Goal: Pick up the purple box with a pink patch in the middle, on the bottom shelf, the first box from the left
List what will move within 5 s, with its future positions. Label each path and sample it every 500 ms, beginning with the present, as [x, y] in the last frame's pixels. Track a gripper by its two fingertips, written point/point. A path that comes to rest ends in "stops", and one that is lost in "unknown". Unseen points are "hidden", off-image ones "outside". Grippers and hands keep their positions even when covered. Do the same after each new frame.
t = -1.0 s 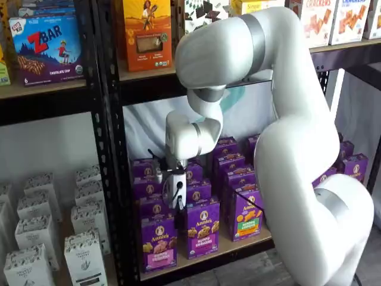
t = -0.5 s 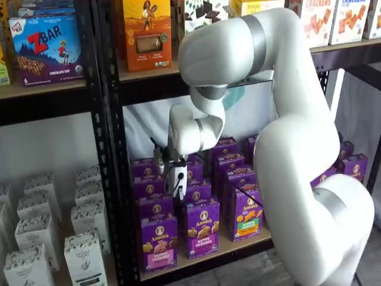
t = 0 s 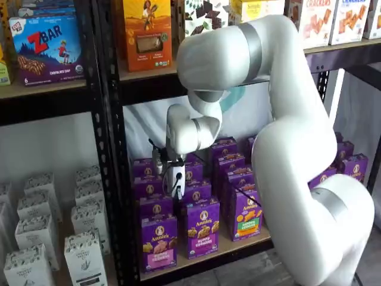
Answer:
robot gripper: [178, 215]/[174, 204] [175, 219]/[171, 208] [174, 225]/[170, 214] [172, 231]/[169, 219] [172, 235]/[168, 223] [170, 238]/[166, 226] [168, 239]/[165, 227] [167, 239]/[164, 229] [167, 238]/[164, 230] stops

